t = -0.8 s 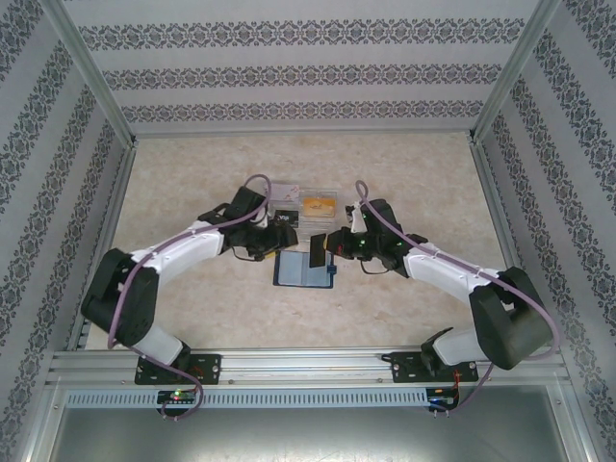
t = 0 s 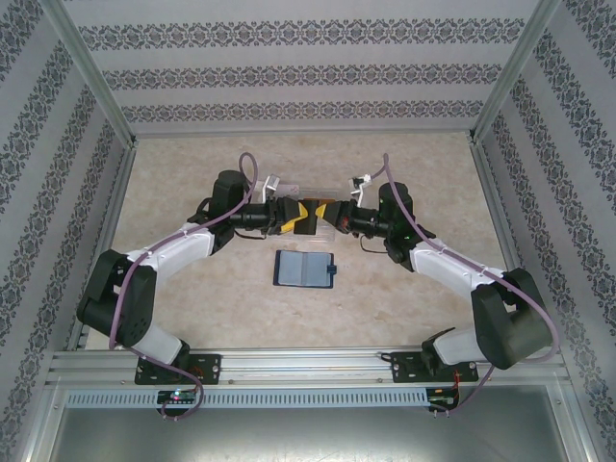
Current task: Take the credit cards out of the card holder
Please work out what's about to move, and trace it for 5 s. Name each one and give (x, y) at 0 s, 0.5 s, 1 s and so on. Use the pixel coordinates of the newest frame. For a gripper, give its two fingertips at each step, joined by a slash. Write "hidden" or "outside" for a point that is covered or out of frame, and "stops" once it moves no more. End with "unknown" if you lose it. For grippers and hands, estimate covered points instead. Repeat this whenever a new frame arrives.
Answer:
black credit card: (306, 217) (305, 212) (300, 205) (294, 205) (287, 205) (280, 205) (280, 209) (280, 211) (281, 215) stops
robot's left gripper: (303, 218)/(308, 213) (304, 209)/(304, 208) (300, 202)/(300, 202) (280, 214)/(287, 199) (218, 242)/(237, 219) (208, 250)/(230, 229) (209, 252)/(231, 231) (211, 253)/(232, 232) (212, 254)/(233, 232) (214, 254)/(235, 232) (217, 254)/(238, 233)
robot's right gripper: (317, 213)/(317, 213) (316, 212)/(320, 218) (307, 210)/(309, 215) (300, 204)/(300, 204) (282, 203)/(282, 203) (278, 207)/(279, 207) (279, 212)/(279, 211) (279, 212)/(279, 212) (281, 217)/(281, 216) (281, 216)/(283, 205) (303, 224)/(317, 216)

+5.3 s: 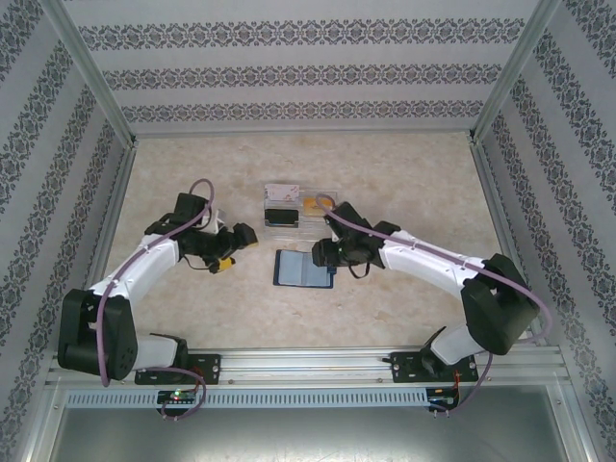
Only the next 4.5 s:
robot's left gripper: (236, 260)/(257, 243) (269, 268)/(285, 261) (278, 269)/(291, 264) (285, 267)/(292, 264) (294, 267)/(295, 267) (284, 266)/(295, 261) (234, 247)/(260, 236) (165, 223)/(199, 207) (164, 229)/(199, 222) (173, 219)/(206, 216)
robot's right gripper: (316, 259)/(332, 258) (314, 264)/(328, 267) (314, 274)/(326, 276) (314, 276)/(323, 278) (313, 275)/(320, 277) (316, 266)/(325, 268) (329, 248)/(348, 252) (400, 209)/(436, 218) (415, 223)/(450, 230) (402, 210)/(436, 210)

